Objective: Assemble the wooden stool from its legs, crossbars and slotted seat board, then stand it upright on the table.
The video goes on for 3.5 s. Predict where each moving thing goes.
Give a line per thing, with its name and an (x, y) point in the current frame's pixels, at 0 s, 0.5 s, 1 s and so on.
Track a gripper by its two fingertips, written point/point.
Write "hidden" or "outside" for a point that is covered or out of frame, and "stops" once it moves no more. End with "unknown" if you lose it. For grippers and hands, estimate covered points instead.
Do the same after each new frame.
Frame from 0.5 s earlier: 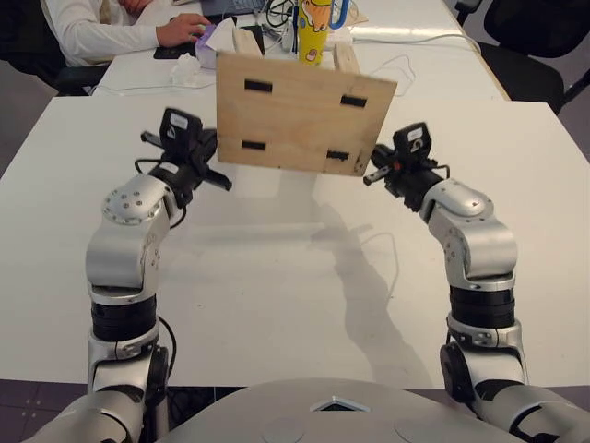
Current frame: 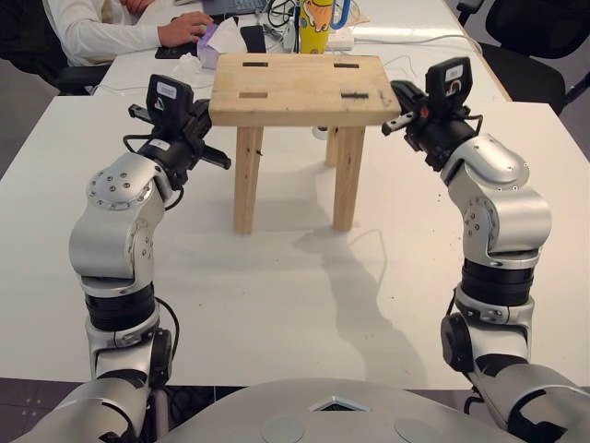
left gripper: (207, 99)/(214, 102) (205, 128)/(210, 130) (202, 157)/(206, 158) (204, 174)/(207, 174) (212, 173)/(216, 174) stops
right gripper: (387, 84)/(393, 80) (385, 123)/(390, 120) (384, 161)/(388, 160) (382, 185)/(385, 184) (379, 186)/(383, 185) (380, 184)/(384, 183) (382, 181)/(386, 180) (383, 180)/(386, 179)

